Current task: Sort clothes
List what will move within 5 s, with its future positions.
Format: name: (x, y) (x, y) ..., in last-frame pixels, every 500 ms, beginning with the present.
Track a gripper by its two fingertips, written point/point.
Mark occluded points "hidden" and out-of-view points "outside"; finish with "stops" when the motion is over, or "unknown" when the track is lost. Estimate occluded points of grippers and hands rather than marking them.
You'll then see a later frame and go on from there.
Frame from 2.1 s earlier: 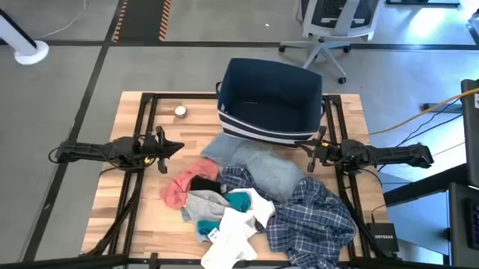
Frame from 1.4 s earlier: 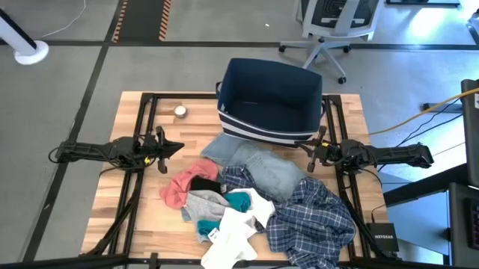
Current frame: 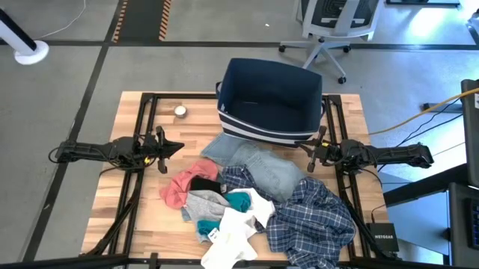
robot's left gripper: (184, 146)/(184, 146) (184, 146)/(184, 146) (179, 139)/(179, 139) (157, 123)/(157, 123) (202, 135)/(202, 135) (224, 155)/(224, 155) (227, 160)/(227, 160) (227, 149)/(227, 149) (227, 146)/(227, 146) (227, 146)/(227, 146) (229, 157)/(229, 160)

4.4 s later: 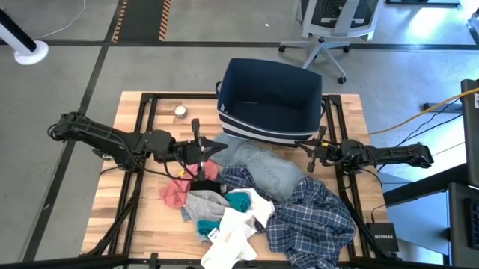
white garment: (230, 241) (230, 241) (230, 241) (230, 241) (230, 241) (230, 241) (230, 241) (238, 233) (271, 193) (277, 106) (255, 88)
robot's left gripper: (227, 146)/(227, 146) (227, 151)/(227, 152) (240, 174)/(239, 184) (239, 200)/(238, 212) (230, 209)/(230, 220) (233, 218)/(232, 229) (239, 218)/(238, 224) (251, 225)/(251, 225) (284, 174)/(284, 175) (273, 63)/(273, 64) (255, 59)/(255, 60)

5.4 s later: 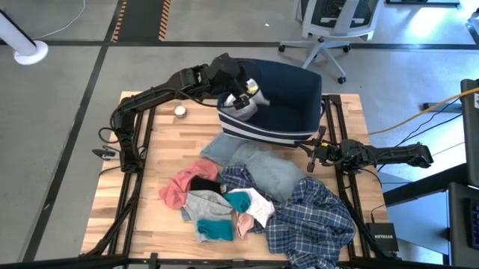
white garment: (245, 101) (244, 113) (251, 115) (250, 115) stops
robot's left gripper: (244, 75)/(248, 82) (230, 85)/(233, 97) (221, 121)/(221, 132) (223, 155)/(222, 166) (212, 163)/(212, 172) (202, 167)/(202, 177) stops
robot's right gripper: (294, 143)/(294, 142) (294, 143)/(294, 142) (294, 149)/(294, 148) (300, 147)/(300, 147) (285, 162)/(285, 161) (249, 180)/(249, 180) (220, 188)/(220, 187) (210, 201)/(210, 200) (205, 209)/(204, 207) (221, 211)/(215, 201) (220, 211)/(215, 201)

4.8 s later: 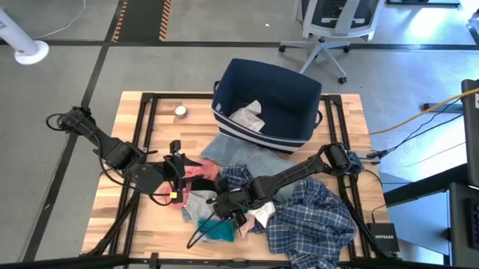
gray garment: (205, 210) (205, 210) (209, 202) (219, 183) (245, 137) (261, 106) (265, 101) (266, 119) (267, 124) stops
teal socks: (225, 217) (225, 217) (228, 216) (236, 215) stops
robot's right gripper: (220, 211)/(215, 200) (216, 208)/(213, 201) (219, 200)/(219, 199) (231, 172)/(231, 171) (255, 129)/(256, 128) (275, 88)/(275, 87) (280, 85)/(280, 83) (273, 116)/(274, 104) (273, 144)/(271, 132) (264, 190)/(259, 179) (274, 205)/(266, 197)

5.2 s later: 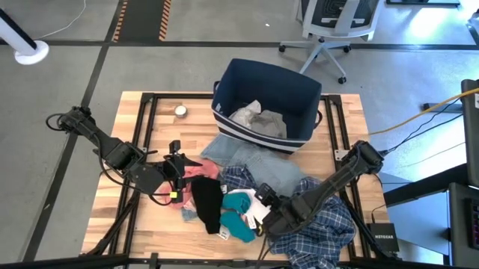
pale pinkish-white socks: (256, 205) (254, 205) (254, 205) (253, 204) (254, 187) (256, 158) (271, 120) (289, 101) (281, 109) (273, 116) (270, 120)
robot's right gripper: (273, 205)/(264, 198) (266, 210)/(257, 204) (262, 207)/(262, 206) (260, 201)/(260, 200) (256, 174)/(256, 174) (264, 130)/(263, 129) (289, 79)/(289, 78) (306, 57)/(307, 56) (282, 76)/(283, 75) (272, 95)/(275, 83) (261, 136)/(260, 122)

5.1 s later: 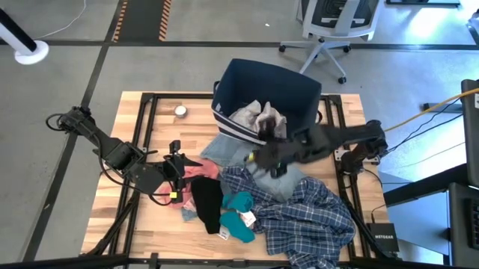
coral pink garment: (187, 183) (187, 183) (187, 183) (187, 183) (187, 183) (187, 183) (187, 183) (187, 183) (187, 183) (188, 180) (190, 172)
robot's left gripper: (203, 166)/(203, 175) (203, 166)/(203, 175) (203, 166)/(203, 175) (203, 166)/(203, 175) (203, 166)/(203, 176) (206, 161)/(207, 170) (188, 169)/(190, 177) (179, 187)/(180, 194) (183, 190)/(184, 197) (183, 193)/(183, 194) (181, 175)/(181, 176)
robot's right gripper: (257, 153)/(253, 140) (243, 193)/(238, 183) (245, 209)/(238, 200) (232, 211)/(225, 201) (232, 202)/(226, 193) (267, 201)/(266, 192) (272, 185)/(277, 175) stops

